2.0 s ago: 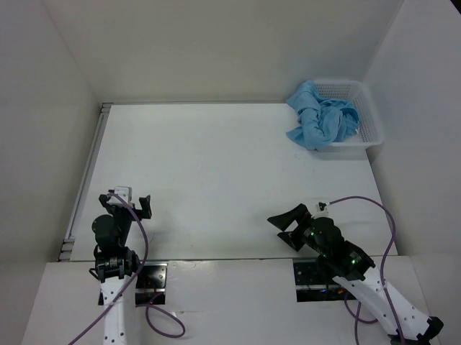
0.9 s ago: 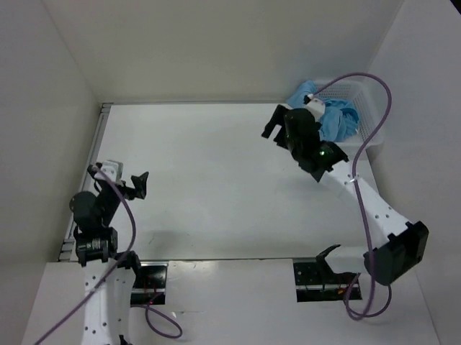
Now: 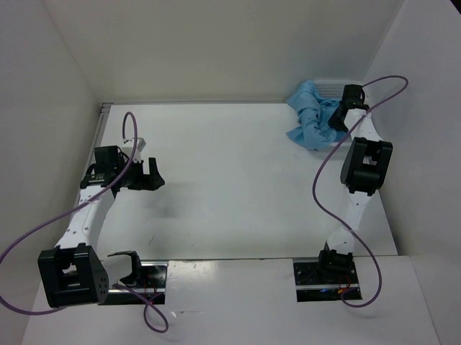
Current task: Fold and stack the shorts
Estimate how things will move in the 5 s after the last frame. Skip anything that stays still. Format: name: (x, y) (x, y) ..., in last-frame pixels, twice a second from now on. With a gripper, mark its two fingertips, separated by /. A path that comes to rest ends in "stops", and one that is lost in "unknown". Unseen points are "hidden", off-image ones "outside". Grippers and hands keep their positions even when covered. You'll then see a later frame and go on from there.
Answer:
light blue shorts: (321, 118) (317, 102) (244, 145) (222, 170) (226, 168) (226, 164) (213, 146) (194, 153) (196, 156) (203, 164) (210, 171)
robot's left gripper: (144, 180)/(164, 182) (146, 174)/(166, 177) (140, 156)/(161, 160) (168, 172)/(187, 181) (212, 201)/(225, 218) (223, 202)/(223, 202) (168, 119)/(169, 120) (143, 150)/(161, 151) (144, 169)/(164, 171) (157, 165)/(176, 170) (166, 159)/(183, 164)
robot's right gripper: (333, 128)/(333, 128) (330, 66)/(330, 66) (253, 62)/(253, 62) (228, 113)/(247, 118) (266, 127)/(286, 137) (266, 147)/(284, 155) (262, 148)/(279, 155) (230, 157)/(249, 160) (225, 173)/(225, 173) (235, 198)/(251, 197) (264, 166)/(278, 169)

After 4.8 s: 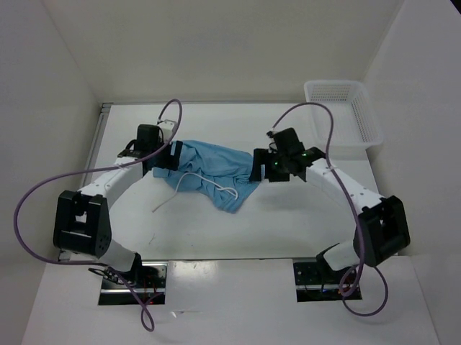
light blue shorts: (210, 171) (210, 171) (210, 171) (210, 171) (215, 159) (218, 129) (211, 129) (214, 152) (220, 166) stops
robot's left gripper: (160, 158)/(179, 163) (168, 163)/(185, 168) (173, 163)/(181, 166) (177, 160)/(181, 161) (178, 146)/(178, 146) (137, 90)/(137, 90) (103, 82)/(103, 82) (140, 110)/(140, 110) (149, 115)/(163, 117) (164, 172)/(181, 177) (176, 195)/(191, 205)
robot's right gripper: (251, 180)/(268, 180) (261, 171)/(275, 175) (254, 169)/(269, 173) (249, 166)/(265, 169) (260, 160)/(260, 160) (289, 94)/(289, 94) (286, 97)/(286, 97) (273, 105)/(273, 105) (252, 113)/(270, 114) (264, 142)/(285, 145) (274, 166)/(290, 172)

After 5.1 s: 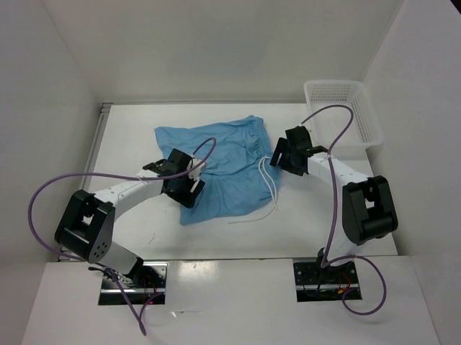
light blue shorts: (220, 166) (220, 166) (219, 157) (217, 143) (215, 136) (214, 157) (225, 163) (226, 164) (226, 164) (225, 164) (220, 162)
robot's left gripper: (177, 196)/(193, 205) (187, 210)/(187, 210) (179, 163)/(179, 163) (174, 128)/(174, 128) (166, 120)/(166, 120) (162, 110)/(162, 110) (172, 127)/(182, 128) (156, 154)/(170, 154) (161, 153)/(174, 154) (171, 155)/(171, 155) (150, 133)/(150, 133)
robot's right gripper: (273, 164)/(290, 170) (273, 162)/(288, 168) (283, 166)/(283, 166) (268, 122)/(268, 122) (271, 133)/(271, 133) (270, 144)/(270, 144) (261, 145)/(268, 148) (270, 141)/(282, 147) (272, 150)/(282, 156) (267, 147)/(277, 151) (254, 157)/(265, 161)

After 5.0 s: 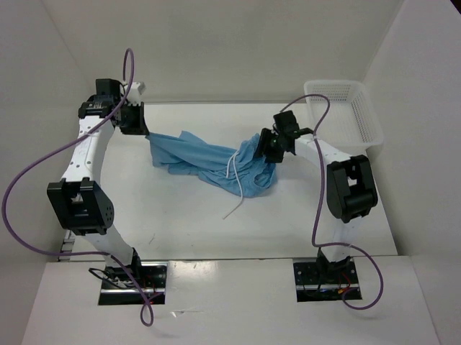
light blue shorts: (220, 162) (219, 164) (215, 167) (216, 175) (217, 180) (216, 171) (206, 140) (214, 165) (219, 170) stops
robot's left gripper: (150, 133)/(150, 133) (152, 152)/(152, 152) (136, 151)/(136, 151) (133, 158)/(133, 158) (135, 160)/(135, 160) (133, 156)/(133, 156) (113, 125)/(113, 125) (124, 147)/(124, 147) (152, 151)/(156, 151) (143, 171)/(154, 170) (148, 182)/(159, 180)
robot's right gripper: (254, 157)/(265, 161) (249, 173)/(258, 177) (264, 181)/(264, 181) (275, 189)/(288, 194) (250, 175)/(264, 176) (257, 167)/(257, 167) (271, 125)/(271, 125) (271, 163)/(271, 163) (267, 162)/(267, 162) stops

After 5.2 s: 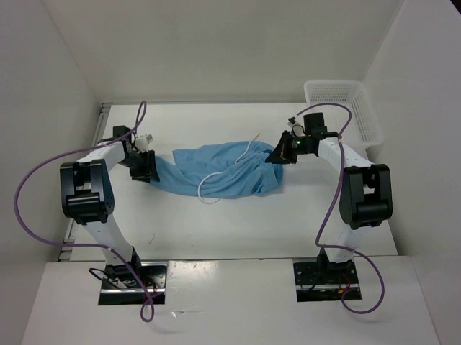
light blue shorts: (219, 170) (220, 170) (206, 137) (208, 155) (211, 175) (206, 169) (209, 110) (212, 156) (214, 181) stops
robot's left gripper: (151, 181)/(159, 180) (156, 182)/(156, 182) (132, 96)/(132, 96) (140, 179)/(140, 179) (142, 198)/(142, 198) (141, 188)/(141, 188) (122, 74)/(122, 74) (141, 187)/(141, 187) (132, 220)/(143, 218) (136, 196)/(147, 194) (146, 193)/(154, 191)
robot's right gripper: (266, 161)/(266, 161) (266, 161)/(266, 161) (273, 96)/(273, 96) (274, 179)/(275, 179) (265, 189)/(276, 196) (257, 186)/(257, 186) (278, 67)/(278, 67) (269, 179)/(269, 179) (271, 194)/(271, 194) (272, 198)/(272, 198) (272, 198)/(272, 198)

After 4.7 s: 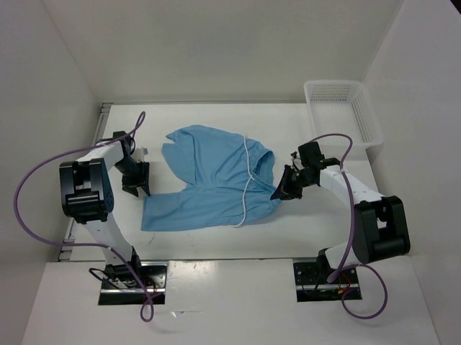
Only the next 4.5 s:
light blue shorts: (214, 183) (214, 183) (218, 185) (221, 188) stops
robot's left gripper: (139, 195)/(149, 194) (149, 196)/(156, 195) (157, 199)/(157, 199) (152, 190)/(152, 190) (153, 225)/(160, 224) (148, 204)/(155, 203) (149, 203)/(156, 203) (154, 209)/(154, 209) (150, 205)/(157, 205) (150, 211)/(152, 211)
robot's right gripper: (272, 198)/(272, 198) (272, 199)/(272, 199) (278, 206)/(278, 206) (280, 211)/(291, 214) (273, 201)/(282, 206) stops

